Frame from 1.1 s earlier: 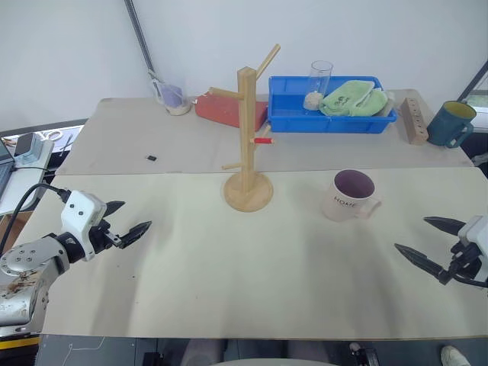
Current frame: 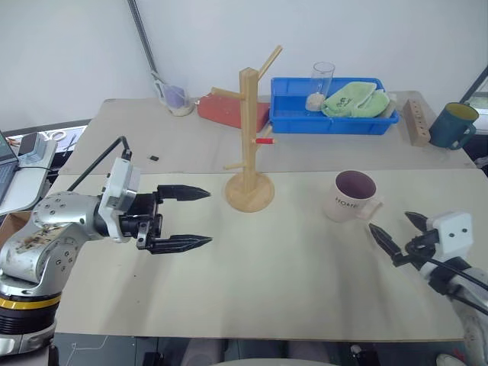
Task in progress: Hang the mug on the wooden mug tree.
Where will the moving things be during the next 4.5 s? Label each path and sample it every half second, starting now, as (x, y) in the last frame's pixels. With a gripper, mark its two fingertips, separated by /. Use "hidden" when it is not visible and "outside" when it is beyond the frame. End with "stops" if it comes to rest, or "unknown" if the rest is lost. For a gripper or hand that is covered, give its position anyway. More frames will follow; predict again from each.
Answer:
pink HOME mug: (350, 196) (344, 194) (336, 192) (331, 190) (329, 190) (326, 188) (318, 189) (287, 180) (261, 167) (251, 166)
left gripper: (210, 194)/(213, 239) (243, 193)/(241, 241) (251, 190)/(249, 238) (253, 189)/(252, 237) (254, 189)/(254, 237) (253, 190)/(252, 238) (234, 186)/(237, 229) (202, 180)/(212, 217) (198, 173)/(209, 209) (196, 162)/(208, 199)
right gripper: (404, 212)/(369, 223) (401, 209)/(366, 210) (394, 213)/(361, 212) (384, 210)/(352, 210) (371, 199)/(342, 200) (357, 194)/(339, 196) (338, 182)/(332, 186) (305, 153)/(300, 157) (271, 134)/(268, 139) (260, 134)/(258, 140)

